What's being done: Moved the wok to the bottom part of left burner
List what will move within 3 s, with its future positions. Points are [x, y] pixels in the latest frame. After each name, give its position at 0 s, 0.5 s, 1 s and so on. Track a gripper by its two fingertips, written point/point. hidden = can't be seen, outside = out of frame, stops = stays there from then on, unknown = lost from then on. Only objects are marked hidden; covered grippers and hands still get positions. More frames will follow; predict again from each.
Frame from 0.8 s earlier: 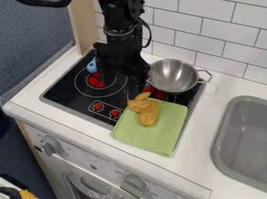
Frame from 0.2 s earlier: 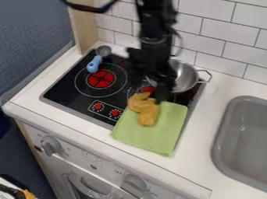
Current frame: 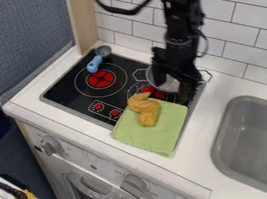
steel wok: [172, 76] [166, 75] [135, 71] [104, 66] [73, 61] [71, 69] [69, 78]
black robot gripper: [159, 86]/[183, 103] [171, 88]/[186, 100] [145, 79]/[156, 88] [119, 70]/[126, 76] [93, 61]/[96, 64] [89, 71]/[93, 74] [85, 80]/[89, 84]

